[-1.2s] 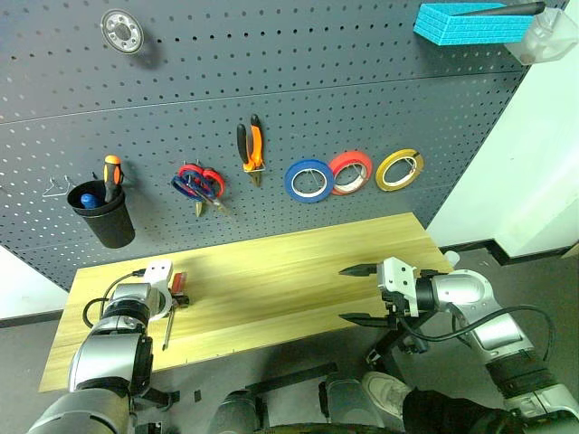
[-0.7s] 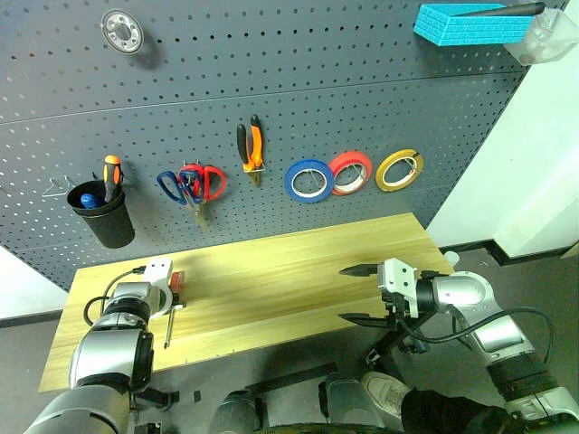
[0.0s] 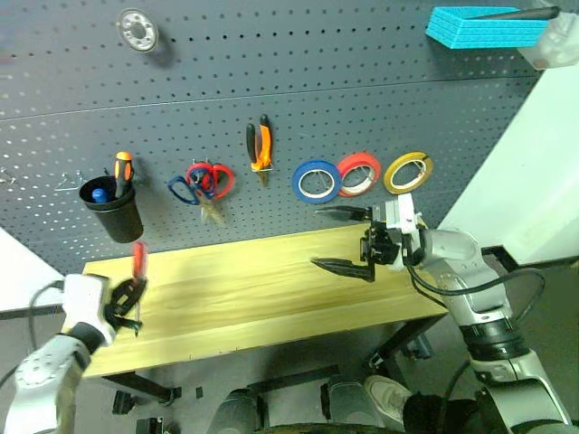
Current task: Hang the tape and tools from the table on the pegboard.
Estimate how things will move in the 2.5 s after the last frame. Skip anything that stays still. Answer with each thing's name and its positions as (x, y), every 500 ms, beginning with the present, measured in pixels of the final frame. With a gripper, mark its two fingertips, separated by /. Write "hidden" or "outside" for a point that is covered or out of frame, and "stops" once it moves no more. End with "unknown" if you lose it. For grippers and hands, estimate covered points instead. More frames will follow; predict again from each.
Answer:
red-handled screwdriver: (138, 281) (14, 112) (54, 105) (101, 183) (111, 183) (133, 177)
left gripper: (134, 279)/(145, 280) (3, 99)/(14, 99) (47, 111)/(68, 110) (67, 135)/(107, 138) (12, 137)/(63, 146) (136, 295)/(172, 303)
right gripper: (314, 211)/(310, 260) (301, 193)/(298, 243) (307, 191)/(302, 240) (314, 193)/(308, 241) (325, 205)/(318, 250) (387, 254)/(374, 286)

